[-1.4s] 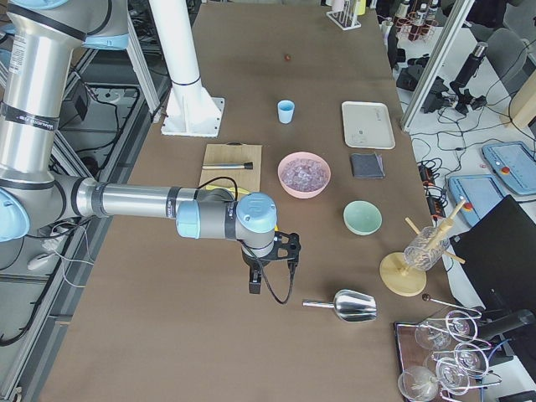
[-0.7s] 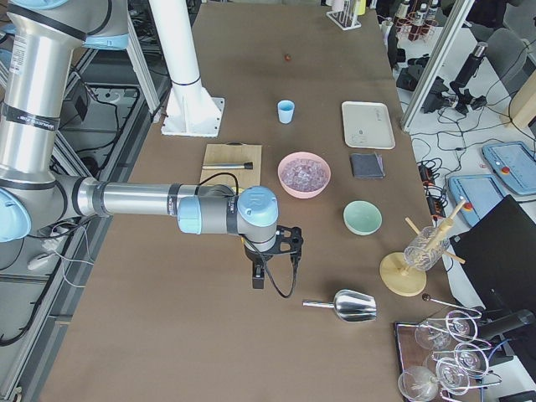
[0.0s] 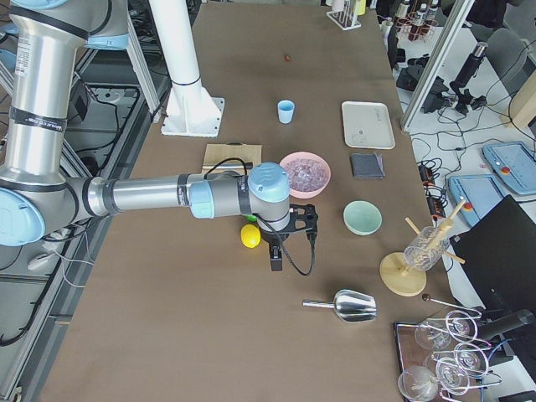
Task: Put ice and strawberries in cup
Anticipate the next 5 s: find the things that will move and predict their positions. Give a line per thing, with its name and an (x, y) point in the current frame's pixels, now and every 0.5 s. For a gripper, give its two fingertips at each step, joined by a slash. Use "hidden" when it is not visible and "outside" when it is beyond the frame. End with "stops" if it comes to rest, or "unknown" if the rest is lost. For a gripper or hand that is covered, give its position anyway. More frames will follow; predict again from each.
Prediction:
robot's left gripper: outside outside outside outside/(304, 3) stops
robot's right gripper: (277, 238)/(278, 266) (285, 229)/(289, 257) (292, 222)/(297, 250) (306, 188)/(307, 212) (307, 164)/(307, 185) (298, 165)/(298, 184) (296, 169)/(296, 185) (298, 169)/(298, 183) (299, 170)/(300, 181) (303, 169)/(303, 174) (311, 146)/(311, 152)

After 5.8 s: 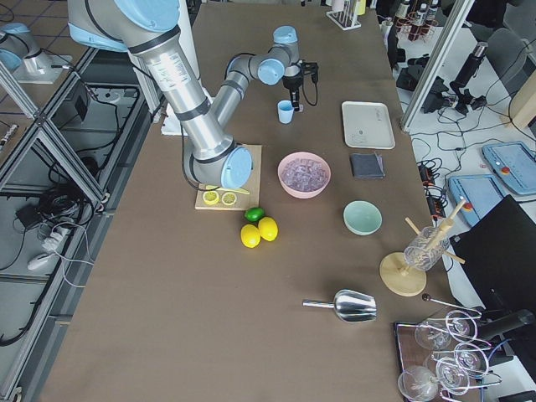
clear ice cube: (300, 109) (295, 104) (289, 98) hidden hidden hidden hidden hidden hidden hidden hidden
robot's right gripper: (297, 107)/(297, 111) (288, 98)/(287, 102) (285, 96)/(285, 100) (288, 94)/(287, 103) (305, 106)/(305, 120) (317, 135)/(321, 151) (307, 151)/(312, 168) (297, 166)/(304, 182) (292, 168)/(297, 182) (289, 168)/(293, 182) (287, 173)/(291, 186)

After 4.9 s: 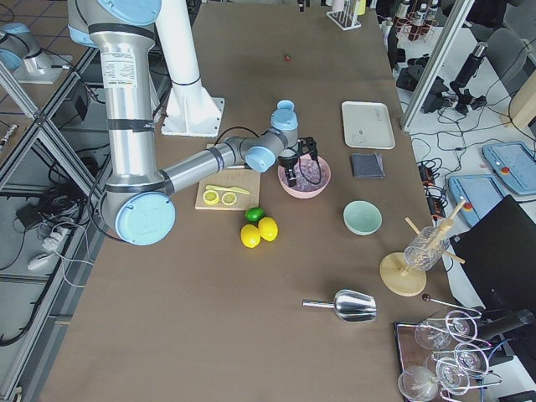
robot's right gripper: (287, 173)/(291, 186) (286, 176)/(289, 184) (288, 175)/(288, 175) (289, 178)/(289, 179) (289, 170)/(292, 181) (287, 167)/(291, 185) (285, 169)/(289, 184) (284, 172)/(288, 185) (285, 175)/(286, 180) (286, 167)/(287, 171) (292, 136)/(292, 141)

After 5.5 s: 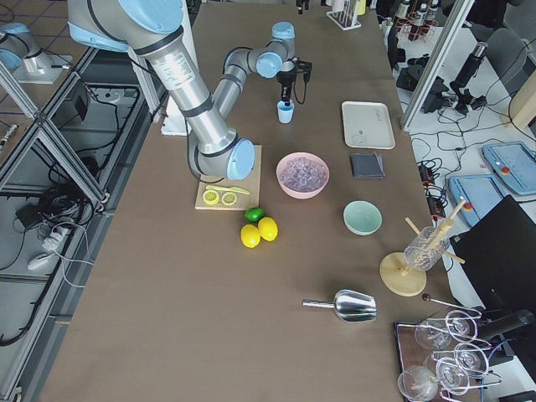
robot's right gripper: (288, 103)/(287, 106) (288, 95)/(287, 98) (287, 98)/(285, 103) (288, 95)/(286, 108) (299, 114)/(298, 129) (301, 140)/(304, 157) (300, 156)/(309, 171) (299, 170)/(309, 184) (300, 174)/(307, 184) stops

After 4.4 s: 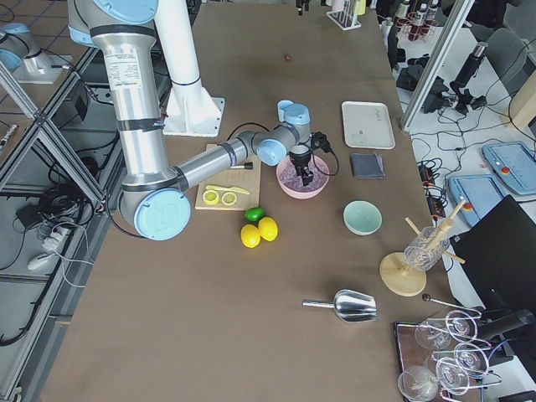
clear ice cube: hidden hidden (307, 179) (308, 161) (309, 144) (304, 127) (295, 110) (287, 97) hidden hidden hidden
robot's left gripper: (306, 12)/(300, 16) (306, 12)/(300, 16) (306, 12)/(300, 16) (306, 12)/(300, 16) (306, 12)/(300, 17) (306, 13)/(300, 17) (306, 14)/(300, 18) (306, 14)/(300, 18) (306, 14)/(300, 18) (315, 16)/(308, 20) (317, 24)/(311, 28)
robot's right gripper: (299, 176)/(305, 185) (298, 177)/(304, 186) (298, 179)/(303, 186) (301, 177)/(303, 181) (307, 154)/(308, 158) (301, 118)/(300, 122) (287, 99)/(285, 102) (286, 96)/(283, 100) (287, 93)/(282, 105) (304, 110)/(302, 125) (317, 150)/(322, 168)

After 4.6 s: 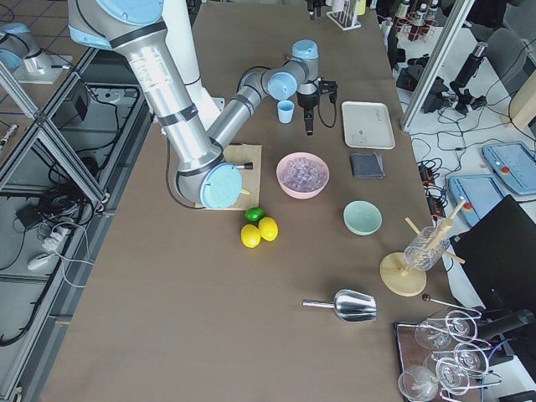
red strawberry: (287, 57) (287, 57) (287, 57) (287, 57) (287, 57) (287, 57) (287, 57) (287, 57) (287, 58) (288, 69) (288, 80)
robot's left gripper: (317, 18)/(311, 21) (316, 26)/(310, 30) (315, 28)/(310, 33) (309, 35)/(305, 41) (302, 42)/(297, 49) (294, 49)/(289, 57) (291, 52)/(287, 59) (290, 54)/(286, 60) (289, 56)/(287, 59) (292, 60)/(291, 62) (287, 82)/(286, 82)
robot's right gripper: (309, 119)/(309, 134) (315, 168)/(322, 188) (288, 228)/(294, 255) (257, 257)/(256, 288) (255, 261)/(252, 292) stops

